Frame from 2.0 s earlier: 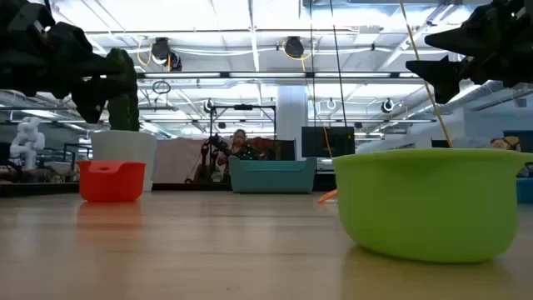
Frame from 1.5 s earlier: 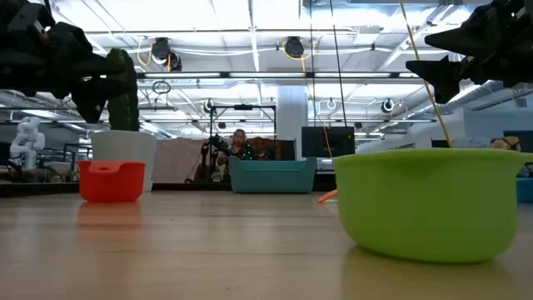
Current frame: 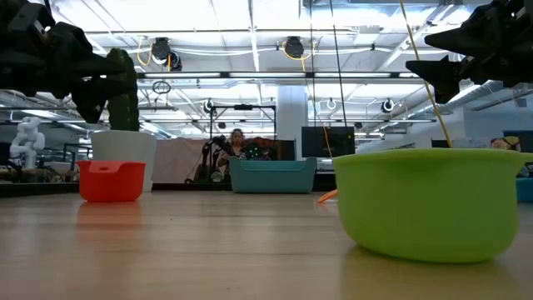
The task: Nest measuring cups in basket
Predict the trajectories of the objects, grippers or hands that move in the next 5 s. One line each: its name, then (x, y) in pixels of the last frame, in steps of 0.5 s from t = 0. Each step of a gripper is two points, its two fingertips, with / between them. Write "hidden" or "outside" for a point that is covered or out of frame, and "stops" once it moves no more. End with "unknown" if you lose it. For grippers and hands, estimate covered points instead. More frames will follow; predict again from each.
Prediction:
robot's left gripper: (134, 88)/(126, 72) (134, 88)/(126, 72) (134, 88)/(126, 72) (135, 76)/(127, 57) (122, 63)/(116, 43) (130, 67)/(123, 57) (109, 114)/(111, 111) (170, 105)/(179, 95) (203, 95)/(213, 82) (199, 101)/(213, 90) (146, 117)/(161, 114)

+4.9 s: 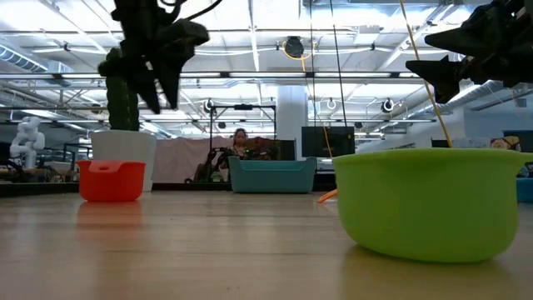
robot's left gripper: (159, 115)/(174, 110) (137, 117)/(152, 115) (119, 113)/(135, 112) (68, 101)/(86, 99) outside/(21, 76) outside outside outside outside outside outside

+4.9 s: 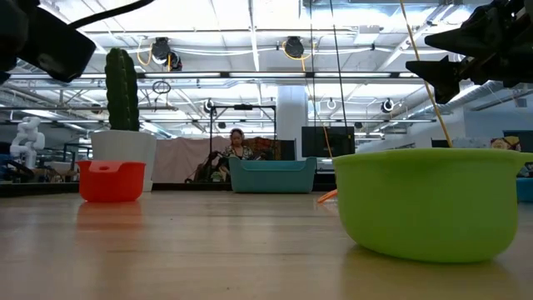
blue measuring cup: hidden hidden (55, 127) (100, 118) (98, 130) (111, 141) (116, 163) (115, 173) stops
robot's left gripper: outside outside (83, 112)/(83, 112) (132, 112)/(133, 112) (127, 127)/(127, 127) (138, 135)/(143, 135) (129, 134)/(141, 135) (116, 134)/(140, 135) (96, 131)/(110, 131) (88, 123)/(94, 130) (71, 110)/(75, 121)

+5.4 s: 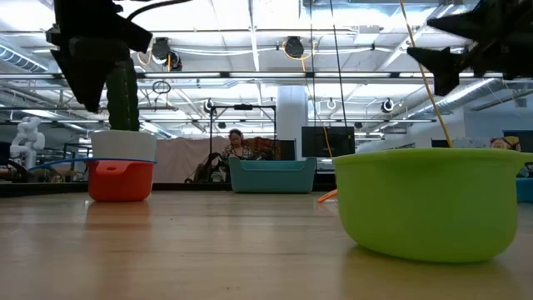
red measuring cup: (120, 181) (120, 181) (120, 181) (120, 181) (124, 180) (127, 180) (127, 180) (128, 180) (134, 180) stops
blue measuring cup: (115, 174) (115, 174) (115, 174) (115, 174) (118, 174) (122, 174) (122, 174) (123, 174) (129, 174) (132, 174) (134, 174)
robot's left gripper: (83, 104)/(91, 112) (78, 100)/(86, 110) outside/(11, 134) (45, 145)/(62, 152) (42, 171)/(61, 173) (51, 172)/(67, 171) (49, 172)/(66, 169) (55, 171)/(73, 167) (52, 171)/(69, 168) (36, 168)/(45, 172) (71, 161)/(80, 169)
robot's right gripper: (427, 30)/(409, 56) outside/(415, 2) (370, 5)/(360, 25) (357, 49)/(346, 61) (355, 52)/(344, 64) (344, 93)/(336, 97) (284, 115)/(280, 119) (267, 114)/(267, 114) (272, 160)/(272, 160) stops

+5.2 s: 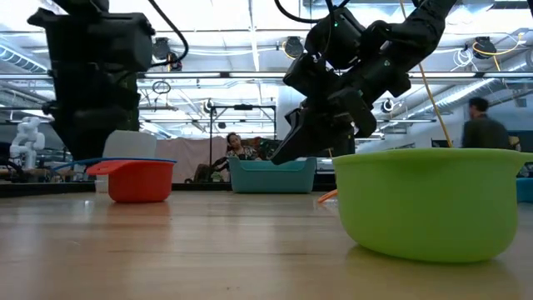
red measuring cup: (137, 180) (151, 179) (178, 180) (195, 180) (202, 180) stops
blue measuring cup: (134, 174) (148, 172) (173, 174) (191, 174) (198, 174) stops
robot's left gripper: (85, 166)/(96, 172) (108, 195)/(121, 200) (154, 190)/(169, 187) (189, 175)/(205, 166) (195, 145)/(206, 138) (128, 150)/(138, 151) (106, 172)/(115, 176) (127, 173)/(137, 172) (119, 175)/(126, 172) (135, 167)/(141, 154) (169, 121)/(174, 107)
robot's right gripper: (273, 159)/(273, 159) (275, 160)/(275, 160) (275, 160)/(275, 160) (275, 160)/(275, 160) (264, 138)/(260, 137) (244, 114)/(239, 113) (246, 118)/(241, 116) (250, 124)/(245, 122) (251, 126)/(246, 124) (253, 131)/(248, 129) (276, 130)/(271, 128)

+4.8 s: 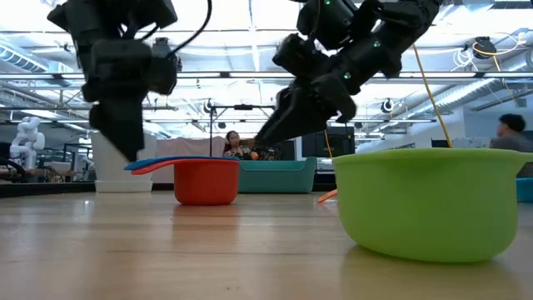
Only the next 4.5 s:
robot's left gripper: (136, 162)/(141, 150) (204, 49)/(208, 29) (219, 50)/(224, 34) (220, 55)/(225, 39) (224, 66)/(227, 56) (224, 66)/(226, 57) (216, 74)/(216, 67) (214, 77)/(213, 69) (224, 75)/(227, 69) (225, 79)/(230, 73)
robot's right gripper: (264, 139)/(259, 136) (355, 158)/(339, 154) (515, 135)/(487, 143) outside outside outside outside outside outside (470, 176)/(470, 176)

